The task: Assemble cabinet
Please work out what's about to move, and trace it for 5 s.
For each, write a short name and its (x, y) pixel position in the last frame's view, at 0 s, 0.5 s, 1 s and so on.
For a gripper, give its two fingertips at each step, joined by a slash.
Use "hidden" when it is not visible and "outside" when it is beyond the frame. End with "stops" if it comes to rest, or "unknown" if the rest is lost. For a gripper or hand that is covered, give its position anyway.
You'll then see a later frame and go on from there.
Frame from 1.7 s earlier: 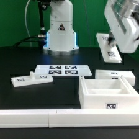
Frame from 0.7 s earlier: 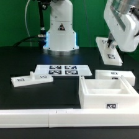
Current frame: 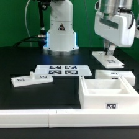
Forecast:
white cabinet door: (108, 59) (111, 61) (114, 63) (117, 65) (101, 62) (94, 65) (97, 65) (99, 66) (101, 67) (102, 65) (103, 64)
gripper: (108, 54)/(109, 54) (113, 56)/(114, 57) (117, 59)/(118, 60) (116, 59)/(117, 59) (102, 57)/(103, 57) (95, 60)/(96, 60) (92, 65)/(92, 65) (100, 64)/(100, 65) (100, 61)/(101, 62) (105, 61)/(105, 62) (109, 62)/(110, 63)

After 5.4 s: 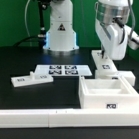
white cabinet door: (104, 63) (104, 63) (104, 63) (104, 63) (104, 66) (104, 68) (105, 69) (106, 70) (105, 70) (103, 70) (105, 70)
gripper: (105, 57)/(105, 58) (104, 56)/(105, 57) (105, 57)/(106, 58) (105, 58)/(105, 59) (105, 61)/(105, 61) (105, 62)/(106, 62) (104, 64)/(105, 64) (108, 66)/(109, 67) (107, 65)/(108, 66) (105, 65)/(105, 66) (107, 64)/(108, 65)

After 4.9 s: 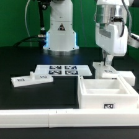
white cabinet door: (106, 69) (104, 70) (102, 71) (106, 74) (112, 78) (114, 81) (115, 83) (116, 85) stops
white cabinet body: (106, 95) (105, 96) (104, 96) (106, 96) (109, 95) stops
gripper: (107, 64)/(108, 65) (105, 65)/(106, 65) (103, 65)/(103, 66) (111, 70)/(112, 70) (112, 71)/(113, 71) (115, 75)/(116, 76) (118, 81)/(119, 81) (116, 79)/(121, 83) (114, 78)/(124, 85) (113, 78)/(124, 86) (106, 61)/(118, 65)

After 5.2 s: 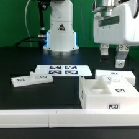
gripper: (105, 62)/(118, 66) (84, 57)/(101, 57) (75, 62)/(91, 63) (35, 58)/(48, 57) (28, 59)/(40, 58) (22, 65)/(39, 67) (17, 66)/(41, 69) (16, 69)/(44, 71) (17, 73)/(46, 70) (19, 77)/(44, 71) (16, 78)/(41, 73)

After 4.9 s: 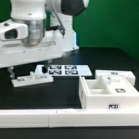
white cabinet door: (32, 80) (32, 80) (32, 80) (40, 76) (45, 69) (55, 67) (68, 66) (75, 65) (83, 67) (86, 69) (87, 70)
gripper: (19, 78)/(44, 72) (15, 78)/(40, 75) (18, 78)/(39, 75) (36, 73)/(39, 73) (45, 64)/(46, 64) (60, 61)/(61, 60) (65, 60)/(65, 59) (76, 59)/(75, 59) (88, 60)/(87, 59) (87, 62)/(86, 61) (88, 64)/(87, 63)

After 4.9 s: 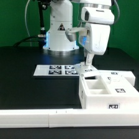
white cabinet door: (116, 85) (117, 85) (117, 85) (114, 84) (112, 83) (114, 84) (117, 85) stops
white cabinet door: (87, 70) (88, 72) (89, 73) (84, 74) (86, 77) (92, 82) (97, 86) stops
white cabinet body: (109, 96) (109, 96) (109, 96) (106, 95) (105, 94) (107, 95) (109, 96) stops
gripper: (88, 63)/(87, 63) (88, 64)/(88, 64) (91, 66)/(91, 66) (85, 68)/(84, 67) (87, 71)/(86, 70) (100, 77)/(100, 76) (100, 81)/(100, 80) (100, 82)/(99, 79) (104, 70)/(99, 60) (98, 59)/(96, 51) (89, 47)/(96, 44)

